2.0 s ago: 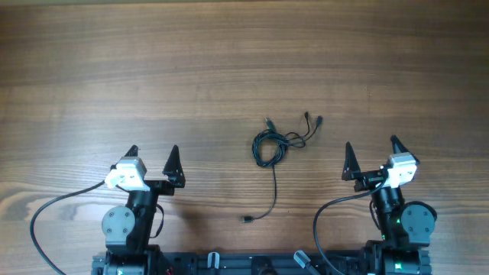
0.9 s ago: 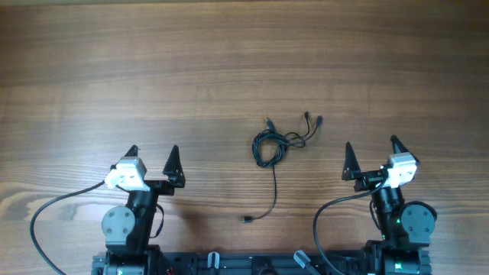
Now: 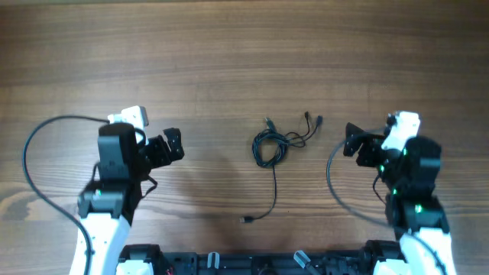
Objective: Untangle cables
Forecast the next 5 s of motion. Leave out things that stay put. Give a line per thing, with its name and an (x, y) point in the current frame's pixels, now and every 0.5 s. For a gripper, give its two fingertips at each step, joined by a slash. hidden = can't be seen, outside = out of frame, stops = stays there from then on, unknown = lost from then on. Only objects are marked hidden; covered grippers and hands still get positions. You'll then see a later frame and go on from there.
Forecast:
tangled black cable bundle: (277, 149) (277, 149) (277, 149) (279, 147) (287, 134) (292, 133) (273, 133) (270, 135) (271, 137) (269, 131) (268, 125)
robot's left gripper: (142, 141)/(177, 133) (141, 98)/(177, 88) (235, 131)/(259, 133) (258, 143)/(258, 143) (269, 125)/(269, 125) (239, 107)/(239, 107) (246, 118)/(259, 111) (250, 117)/(250, 117) (251, 126)/(251, 126) (234, 112)/(237, 110) (243, 116)/(245, 113)
robot's right gripper: (348, 125)/(384, 130) (334, 114)/(366, 117) (338, 122)/(371, 129) (340, 119)/(364, 132) (292, 131)/(301, 135) (303, 132)/(303, 133) (280, 128)/(280, 129) (277, 130)/(278, 131) (277, 131)/(278, 131) (294, 131)/(294, 132) (274, 119)/(274, 119)

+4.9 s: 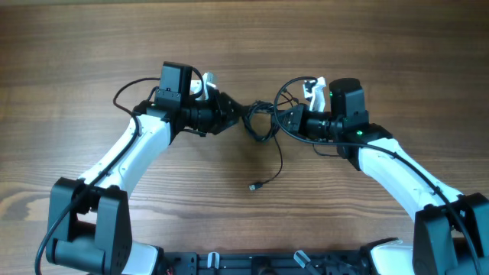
tangled black cable bundle: (267, 125) (270, 123) (278, 124) (285, 125) (285, 127) (277, 131) (278, 129) (259, 140) (250, 145) (249, 138) (243, 128)
robot's left gripper: (239, 118)/(246, 112) (251, 111)/(251, 111) (263, 104)/(263, 104) (263, 118)/(263, 118) (239, 120)/(257, 115) (254, 115)/(256, 114) (252, 123)/(252, 123) (259, 133)/(259, 133) (249, 118)/(249, 118) (251, 117)/(251, 117) (238, 97)/(238, 97)
robot's right gripper: (274, 119)/(274, 119) (274, 119)/(274, 119) (285, 130)/(286, 130) (322, 146)/(322, 147) (280, 126)/(281, 126) (275, 128)/(276, 129) (286, 128)/(294, 132) (275, 123)/(282, 122) (261, 139)/(268, 131) (259, 129)/(265, 119) (259, 132)/(262, 124)

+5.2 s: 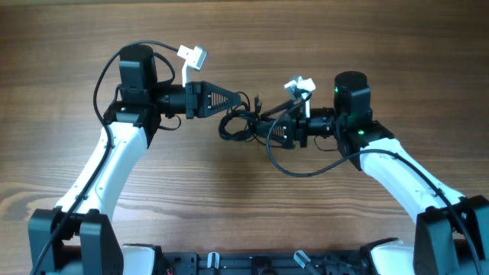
tangled black cable bundle: (242, 125) (247, 133) (260, 135) (260, 140) (262, 146) (262, 152) (264, 153) (260, 143) (277, 161) (274, 166) (271, 171)
robot's left gripper: (239, 99)/(239, 99) (248, 105)/(248, 105) (224, 125)/(227, 124) (223, 120)/(245, 114) (253, 113)/(269, 117) (243, 118)/(259, 120) (252, 137)/(252, 137) (231, 108)/(231, 108) (218, 121)/(231, 107) (244, 126)/(265, 122) (265, 143)/(270, 142)
robot's right gripper: (258, 129)/(262, 118) (259, 120)/(259, 120) (278, 123)/(278, 123) (266, 131)/(266, 131) (264, 133)/(264, 133) (264, 140)/(264, 140) (266, 137)/(266, 137) (283, 151)/(283, 151) (288, 159)/(288, 159) (276, 163)/(276, 163) (276, 163)/(276, 163)

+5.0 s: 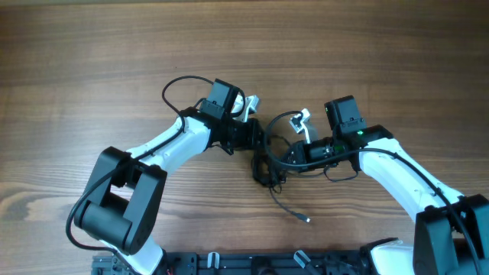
tangled black cable bundle: (271, 171) (271, 165) (270, 160) (269, 162) (269, 160) (270, 160) (267, 158) (257, 151) (245, 144) (236, 145) (235, 150)
robot's left gripper: (265, 143)/(270, 142) (241, 134)/(241, 134) (236, 146)/(236, 146) (250, 148)/(260, 143) (242, 152)/(254, 149) (255, 153)/(258, 153) (248, 136)/(248, 136) (248, 142)/(248, 142) (252, 130)/(252, 130) (224, 116)/(226, 116) (231, 121)/(237, 119)
robot's right gripper: (276, 163)/(276, 163) (288, 166)/(288, 166) (281, 166)/(296, 166) (278, 165)/(292, 163) (280, 156)/(291, 155) (278, 164)/(288, 163) (287, 167)/(292, 167) (263, 146)/(281, 144) (249, 143)/(257, 139) (249, 147)/(249, 146) (244, 152)/(244, 152)

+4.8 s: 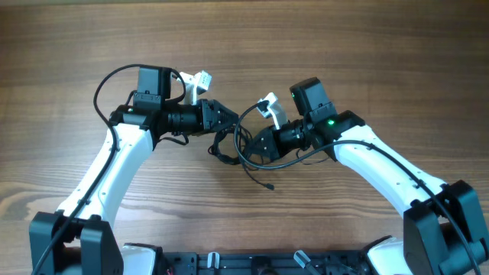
tangled black cable bundle: (235, 149) (235, 153) (236, 158) (255, 156) (262, 157) (245, 163) (241, 165) (240, 152) (269, 159) (251, 162) (241, 163)
robot's left gripper: (228, 120)/(237, 118) (235, 123)/(236, 123) (233, 136)/(234, 136) (223, 121)/(223, 121) (224, 138)/(234, 130) (216, 141)/(227, 135) (236, 139)/(236, 138) (212, 104)/(212, 104) (213, 99)/(218, 93) (213, 116)/(225, 109) (234, 132)/(243, 129)
robot's right gripper: (247, 149)/(247, 148) (246, 153)/(246, 152) (247, 153)/(247, 153) (266, 154)/(267, 154) (284, 159)/(285, 159) (249, 161)/(250, 161) (249, 162)/(250, 162) (244, 154)/(245, 154) (276, 163)/(277, 163) (252, 172)/(253, 171) (252, 172)/(252, 172)

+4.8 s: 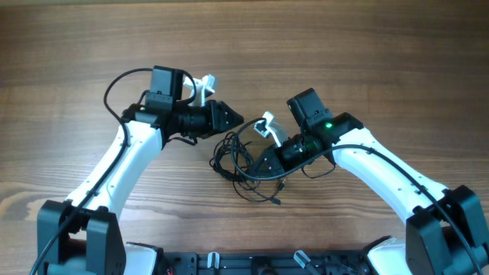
tangled black cable bundle: (240, 164) (242, 162) (244, 159) (240, 156) (218, 143) (217, 117) (220, 102) (241, 96) (261, 121) (280, 146) (280, 146)
robot's left gripper: (232, 124)/(242, 120) (236, 135)/(238, 134) (208, 95)/(208, 95) (215, 122)/(221, 118) (199, 120)/(207, 113) (174, 92)/(175, 85) (186, 81)/(184, 76) (200, 79)/(199, 76) (210, 78)/(210, 77) stops
robot's right gripper: (252, 172)/(252, 172) (252, 172)/(252, 172) (265, 167)/(265, 167) (251, 165)/(252, 164) (228, 143)/(228, 143) (236, 120)/(236, 120) (239, 114)/(238, 114) (270, 85)/(270, 85) (283, 84)/(283, 84) (280, 119)/(285, 144) (290, 106)/(317, 116)

